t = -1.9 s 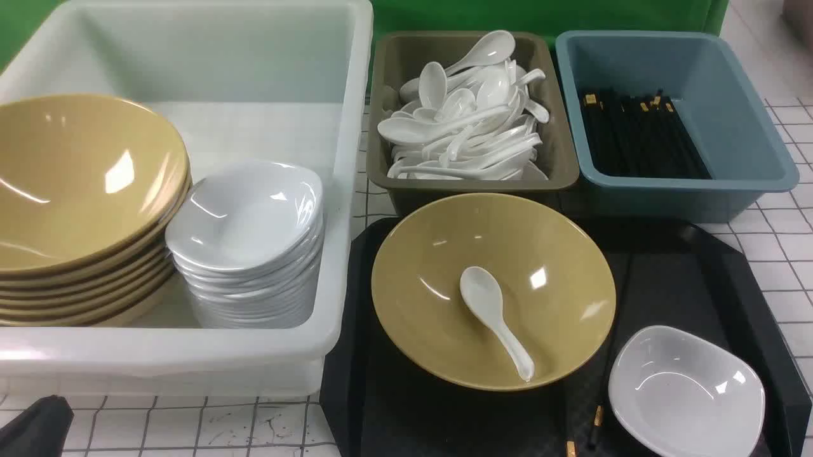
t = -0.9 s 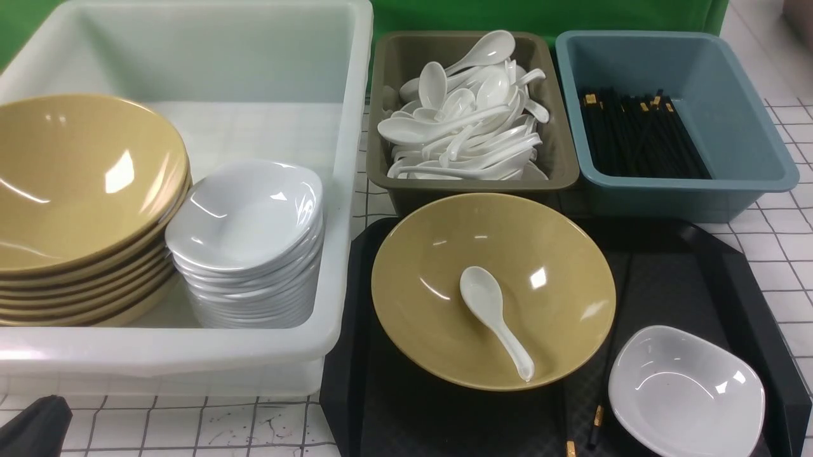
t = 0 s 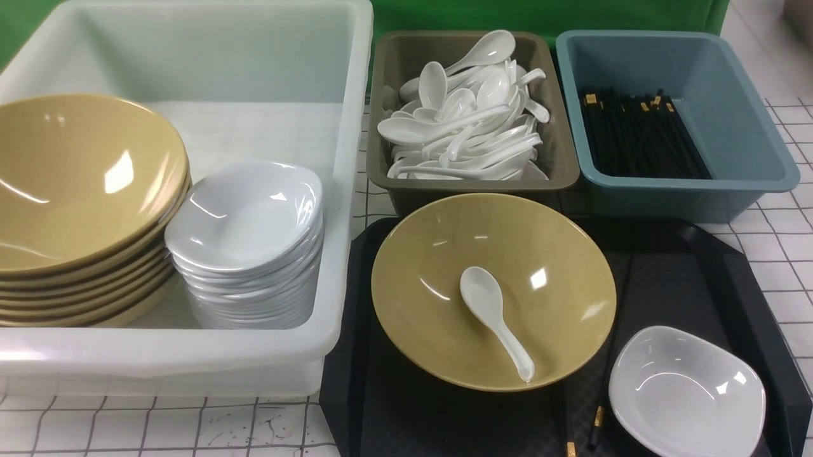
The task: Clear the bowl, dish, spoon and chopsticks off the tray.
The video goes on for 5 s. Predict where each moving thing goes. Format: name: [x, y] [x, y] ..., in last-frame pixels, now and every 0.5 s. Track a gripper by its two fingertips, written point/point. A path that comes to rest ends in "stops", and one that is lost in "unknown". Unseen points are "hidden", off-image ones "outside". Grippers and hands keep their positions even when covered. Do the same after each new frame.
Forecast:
white soup spoon: [493, 319] [493, 319] [493, 319] [494, 321] [482, 252] [459, 134] hidden hidden hidden [438, 109] [438, 109]
large tan bowl: [493, 292] [493, 292] [493, 292] [493, 292] [493, 292] [493, 292] [493, 292] [493, 292] [495, 288] [507, 265] [219, 185]
robot's left gripper: outside outside [422, 206]/[425, 209] [481, 315]/[478, 356] [502, 318]/[499, 331] [529, 97]/[531, 100] [464, 78]/[485, 115] [401, 182]/[448, 216] [412, 241]/[437, 264] [450, 177]/[451, 178] outside
robot's right gripper: outside outside outside outside outside outside outside outside outside outside [807, 373]/outside

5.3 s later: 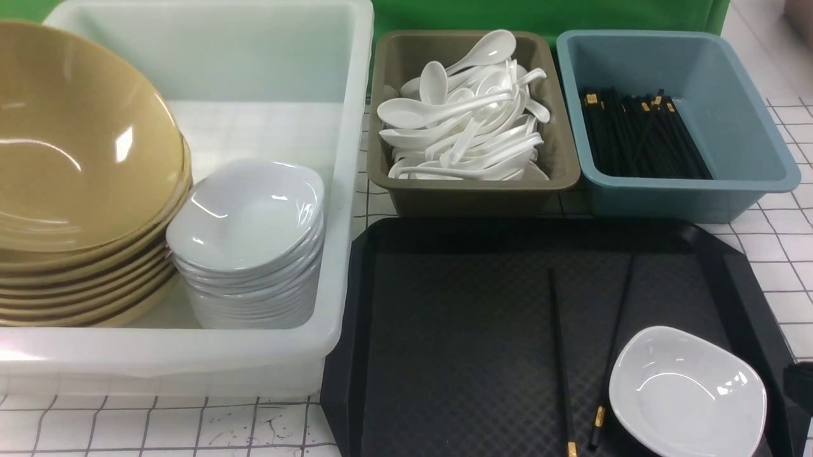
large tan bowl: [46, 137] [65, 151] [58, 154] [58, 166] stops
small white dish: [687, 392] [687, 392] [687, 392] [669, 392] [623, 265] [514, 229] [391, 224] [268, 218] [244, 217] stops
black chopstick with gold band: [612, 352] [612, 352] [612, 352] [612, 352] [610, 351] [610, 350] [610, 350] [610, 350] [608, 356] [620, 339] [650, 216]
robot's right gripper: [793, 379]/[806, 375] [719, 329]/[773, 312] [673, 375]/[713, 353] [687, 381]/[707, 370] [697, 274]/[703, 272] [350, 136]/[357, 134] [306, 159]/[338, 154] [571, 292]/[618, 278] [585, 376]/[616, 369] [621, 383]/[628, 380] [662, 147]/[671, 144]

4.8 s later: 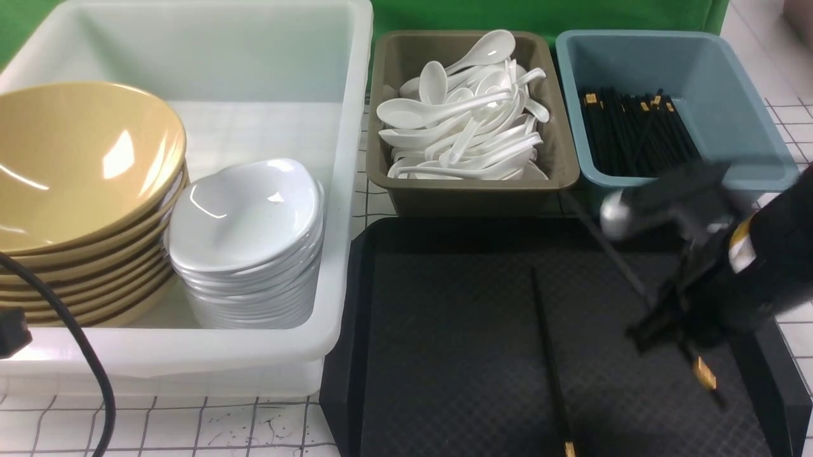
black chopstick with gold band: [644, 301] [658, 89] [642, 114] hidden hidden [640, 137] stops
black chopstick with gold band: [553, 368] [553, 368] [553, 368] [553, 368] [555, 376] [585, 308] [685, 24] [625, 112] [627, 131] [628, 138] [628, 138]
robot's left gripper: outside outside [7, 299]/[7, 299] [17, 279]/[17, 279] [26, 289]/[26, 289] [19, 289]/[19, 289] [30, 290]/[30, 290] [35, 322]/[35, 322] [17, 317]/[17, 317] stops
robot's right gripper: [663, 335]/[671, 331] [666, 57]/[674, 55] [635, 132]/[656, 131] [551, 249]/[599, 234] [535, 374]/[565, 363] [554, 374]/[562, 369] outside [617, 130]/[630, 129] outside outside outside

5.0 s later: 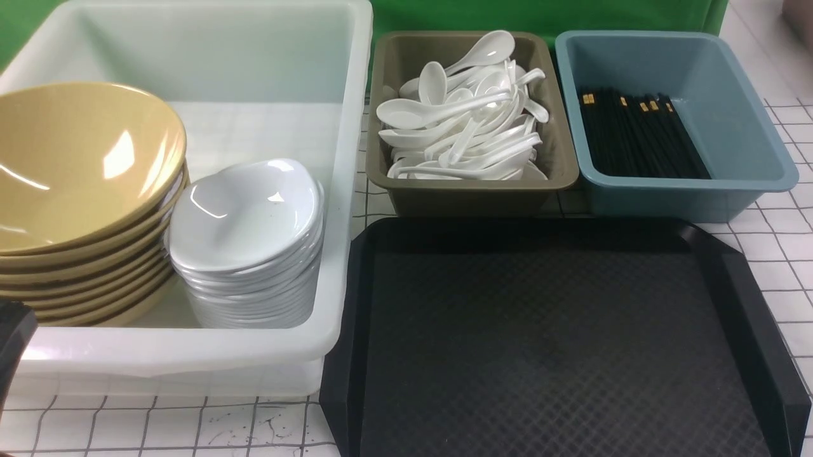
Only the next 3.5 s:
robot's left gripper: [18, 317]/[18, 317] [17, 317]/[17, 317] [18, 318]/[18, 318] [16, 329]/[16, 329] [57, 427]/[57, 427] [58, 417]/[58, 417] stops

